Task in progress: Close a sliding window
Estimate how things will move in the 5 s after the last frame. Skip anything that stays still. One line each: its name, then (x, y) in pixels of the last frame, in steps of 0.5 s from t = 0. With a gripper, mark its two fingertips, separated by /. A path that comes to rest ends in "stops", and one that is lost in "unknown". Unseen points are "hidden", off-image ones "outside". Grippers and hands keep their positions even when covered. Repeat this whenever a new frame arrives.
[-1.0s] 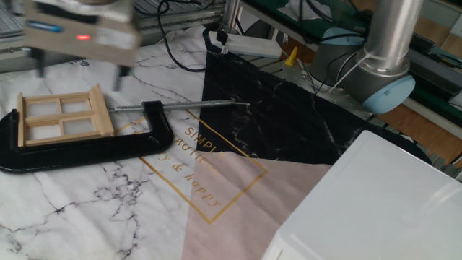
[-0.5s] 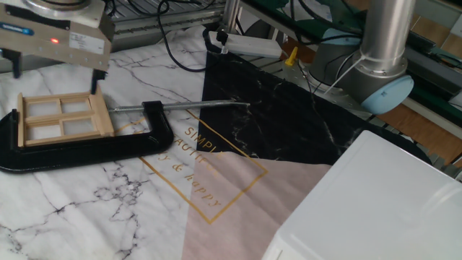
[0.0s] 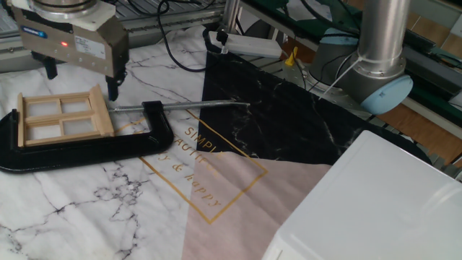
gripper: (84, 82)/(81, 81) (73, 104)/(39, 94) (49, 105)/(8, 93) (41, 109)/outside (45, 116)/(1, 112) (51, 120)/outside (62, 121)/outside (61, 121)/outside (63, 123)/outside (61, 124)/outside (57, 124)/outside

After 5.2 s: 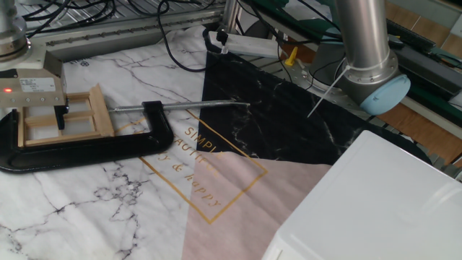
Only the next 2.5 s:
gripper: (55, 124)/outside (43, 124)/outside (25, 124)/outside (9, 122)/outside (17, 117)/outside (39, 102)/outside

